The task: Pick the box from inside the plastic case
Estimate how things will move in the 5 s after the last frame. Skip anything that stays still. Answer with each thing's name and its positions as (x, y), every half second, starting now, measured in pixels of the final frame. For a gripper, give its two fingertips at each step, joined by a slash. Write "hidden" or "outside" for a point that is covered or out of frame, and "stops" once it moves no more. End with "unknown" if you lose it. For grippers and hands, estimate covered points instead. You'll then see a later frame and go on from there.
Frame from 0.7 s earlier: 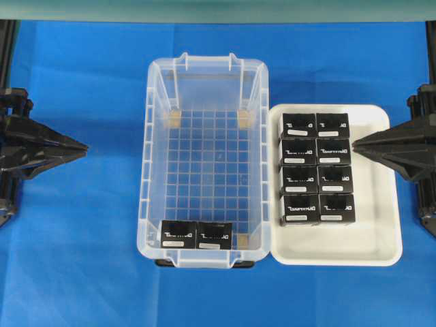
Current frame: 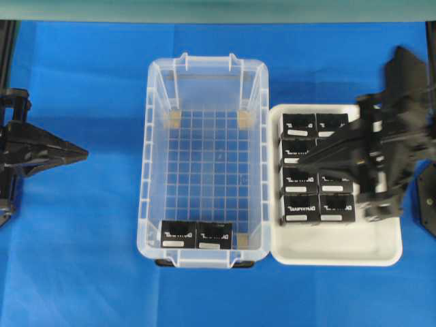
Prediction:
black box with white label: (215, 235) (215, 235) (215, 235) (215, 235) (215, 235) (215, 235) (214, 230) (214, 221) (214, 218) (212, 210) (207, 188)
robot's left gripper: (92, 153)/(92, 153) (91, 152)/(91, 152) (90, 148)/(90, 148) (87, 145)/(87, 145) (88, 143)/(88, 143) (88, 139)/(88, 139) (89, 137)/(89, 138) stops
robot's right gripper: (306, 165)/(306, 165) (258, 188)/(258, 188) (221, 203)/(221, 193) (209, 222)/(208, 179) (215, 239)/(216, 198) (214, 246)/(213, 206) (212, 243)/(210, 203) (210, 221)/(209, 182) (213, 239)/(208, 199) (216, 242)/(211, 202) (214, 217)/(208, 190)

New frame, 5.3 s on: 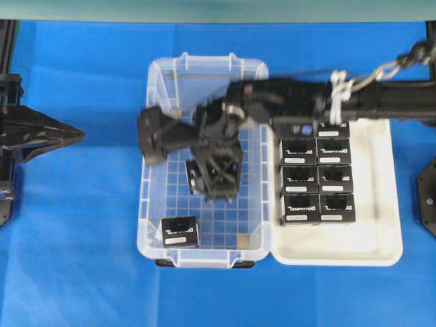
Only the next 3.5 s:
black box with white label: (204, 176) (232, 149) (272, 140) (312, 132) (321, 131) stops
robot's left gripper: (89, 133)/(89, 133) (89, 132)/(89, 132) (86, 131)/(86, 131) (78, 125)/(78, 125) stops
robot's right gripper: (204, 194)/(199, 165) (243, 135)/(237, 101) (315, 135)/(312, 103) (316, 142)/(315, 112) (317, 149)/(317, 120) (316, 149)/(315, 122) (309, 151)/(309, 108) (307, 116)/(313, 65)

